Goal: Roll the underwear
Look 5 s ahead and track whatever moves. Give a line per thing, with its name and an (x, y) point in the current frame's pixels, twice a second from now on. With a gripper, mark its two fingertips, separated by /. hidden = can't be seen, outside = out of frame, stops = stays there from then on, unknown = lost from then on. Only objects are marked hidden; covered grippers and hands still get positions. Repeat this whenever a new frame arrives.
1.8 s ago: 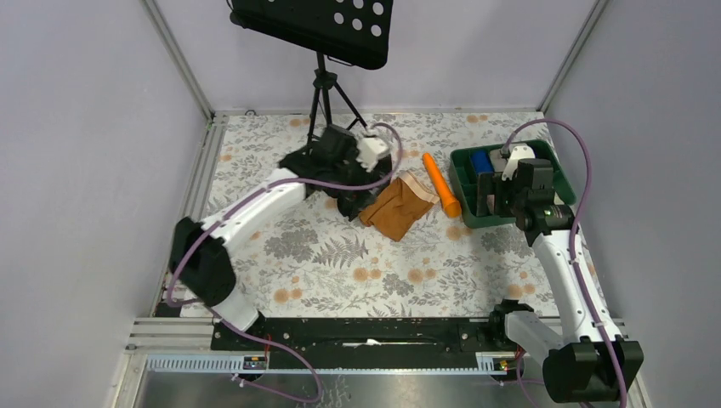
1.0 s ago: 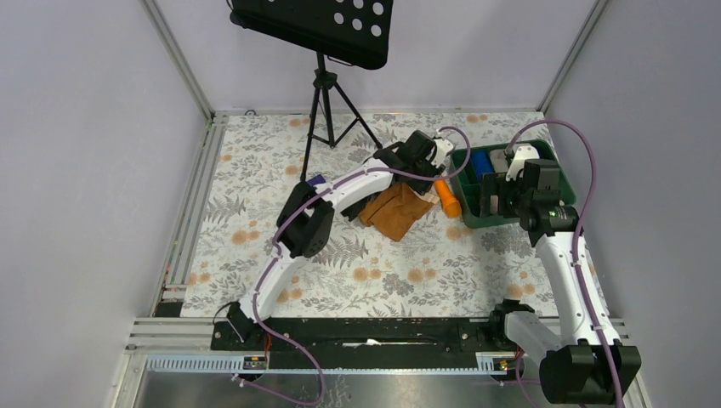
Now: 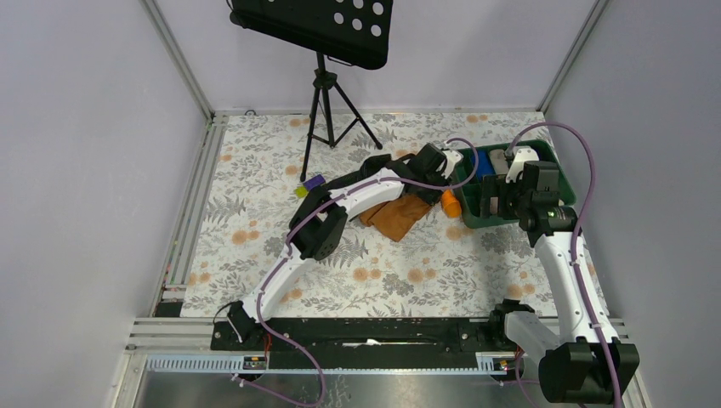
brown underwear with beige waistband: (398, 207) (398, 207) (398, 207) (398, 207) (397, 209) (385, 235) (377, 250) stops
robot's left gripper: (430, 193)/(438, 200) (429, 193)/(437, 199) (431, 195)/(433, 197) (407, 179)/(407, 179) (400, 201)/(400, 201) (376, 248)/(376, 248) (391, 216)/(391, 216) (376, 220)/(376, 220) stops
robot's right gripper: (482, 204)/(515, 202) (480, 206)/(513, 204) (480, 207)/(513, 205) (463, 207)/(492, 204) (449, 206)/(472, 207) (437, 218)/(455, 217) (418, 238)/(434, 237) (412, 256)/(429, 262) (409, 249)/(424, 257) (412, 231)/(427, 236) (416, 215)/(431, 220)

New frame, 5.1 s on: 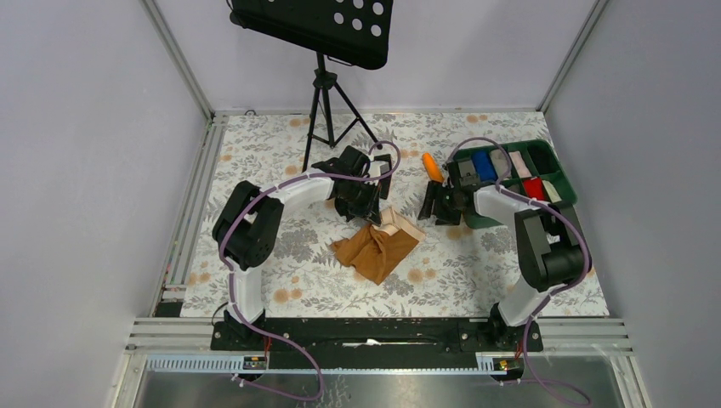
brown underwear with beige waistband: (377, 246) (377, 246) (377, 246) (377, 246) (377, 246) (381, 240) (382, 215) (382, 206) (381, 250) (381, 271) (382, 271)
robot's left gripper: (380, 223)/(380, 223) (378, 222)/(379, 222) (378, 221)/(379, 221) (379, 219)/(379, 219) (379, 218)/(379, 218) (374, 205)/(374, 205) (361, 171)/(361, 171) (324, 173)/(324, 173) (312, 232)/(318, 232) (316, 209)/(329, 208) (339, 231)/(344, 231)
robot's right gripper: (420, 218)/(436, 222) (426, 233)/(438, 237) (415, 230)/(427, 234) (417, 231)/(426, 234) (420, 235)/(425, 236) (426, 232)/(426, 232) (432, 193)/(432, 193) (444, 183)/(444, 183) (427, 236)/(427, 236) (435, 215)/(445, 213) (428, 237)/(429, 237)

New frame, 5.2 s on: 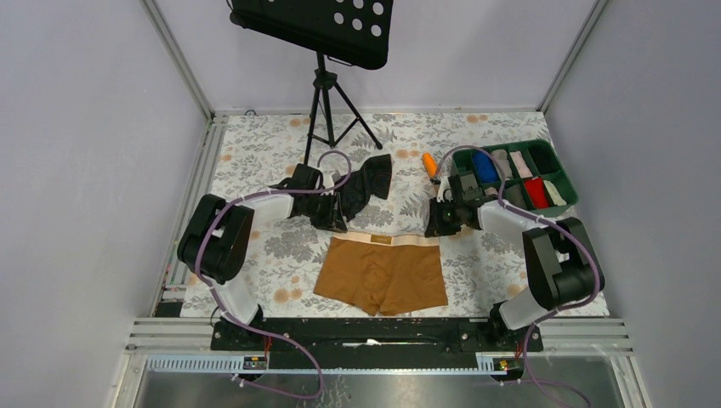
brown underwear with beige waistband: (382, 272) (368, 265) stops
robot's left gripper: (342, 230)/(346, 229) (325, 224)/(332, 223) (328, 212)/(334, 212) (328, 226)/(335, 226) (315, 212)/(326, 212) (314, 225)/(321, 225) stops
robot's right gripper: (426, 234)/(427, 234) (417, 228)/(418, 228) (415, 223)/(417, 223) (409, 231)/(410, 231) (412, 221)/(417, 220) (415, 208)/(424, 204) (394, 213)/(401, 205) (324, 286)/(323, 275) (302, 293)/(299, 279) (298, 293)/(295, 280) (302, 293)/(300, 286)

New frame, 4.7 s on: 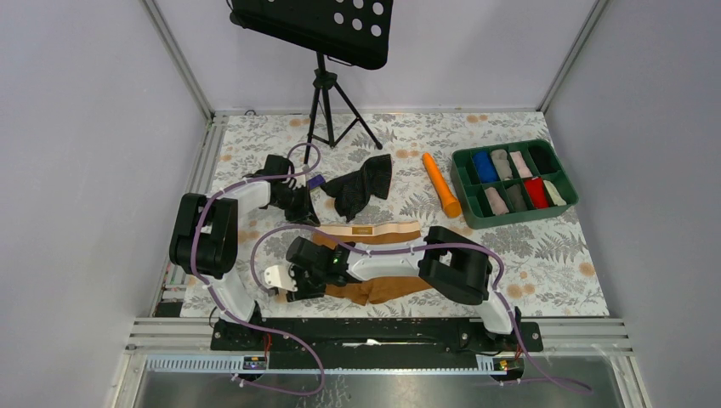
brown underwear with beige waistband: (368, 263) (366, 263) (337, 263) (347, 261) (353, 262) (355, 264) (358, 264) stops
robot's left gripper: (319, 224)/(319, 223) (316, 225)/(316, 225) (302, 202)/(303, 202) (332, 201)/(332, 201) (354, 200)/(354, 200) (375, 214)/(376, 214) (385, 223)/(386, 223) (390, 232)/(390, 232) (394, 232)/(394, 232) (394, 234)/(394, 234) (384, 218)/(384, 218)
robot's right gripper: (303, 295)/(300, 284) (296, 290)/(296, 290) (269, 277)/(269, 277) (299, 271)/(299, 271) (343, 271)/(343, 271) (359, 289)/(359, 289) (367, 296)/(367, 296) (372, 300)/(372, 300) (369, 299)/(369, 299) (371, 302)/(371, 290) (391, 264)/(391, 264)

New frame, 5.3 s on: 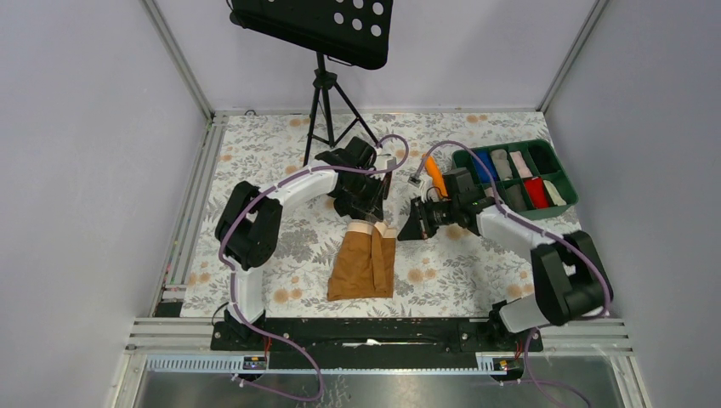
robot's left gripper: (382, 219)/(382, 219) (379, 219)/(379, 219) (380, 218)/(389, 220) (346, 204)/(364, 211) (347, 215)/(367, 222) (339, 221)/(358, 229) (335, 221)/(352, 228) (339, 221)/(357, 228) (339, 218)/(357, 224) (334, 215)/(353, 220) (334, 216)/(353, 220)
robot's right gripper: (398, 237)/(398, 237) (391, 228)/(391, 228) (392, 229)/(392, 229) (392, 229)/(392, 229) (392, 229)/(392, 229) (391, 229)/(391, 229) (391, 230)/(391, 230) (393, 216)/(397, 216) (390, 225)/(399, 227) (384, 230)/(386, 231) (382, 231)/(382, 231)

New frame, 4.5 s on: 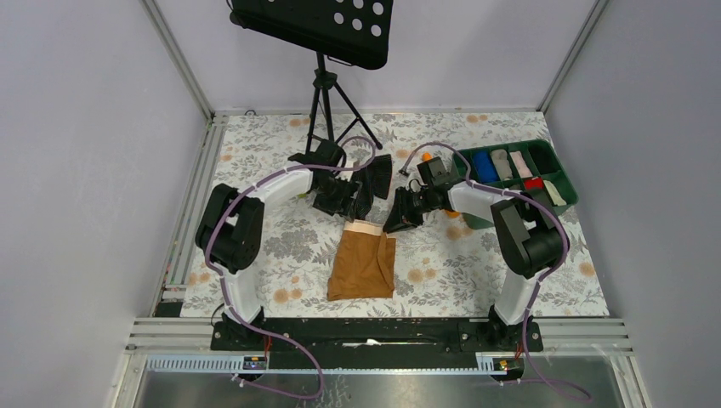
robot's left gripper: (334, 214)/(352, 219) (335, 218)/(353, 221) (339, 221)/(354, 223) (338, 218)/(353, 219) (339, 220)/(354, 221) (344, 226)/(356, 228) (344, 226)/(357, 228) (343, 214)/(357, 217) (392, 211)/(408, 220) (385, 224)/(396, 231) (389, 227)/(389, 227)
robot's right gripper: (383, 230)/(386, 230) (383, 232)/(383, 232) (383, 232)/(383, 232) (378, 230)/(378, 230) (388, 234)/(389, 235) (391, 235)/(397, 236) (385, 228)/(395, 231) (388, 229)/(398, 232) (441, 186)/(457, 189) (454, 191)/(471, 196) (451, 202)/(466, 206)

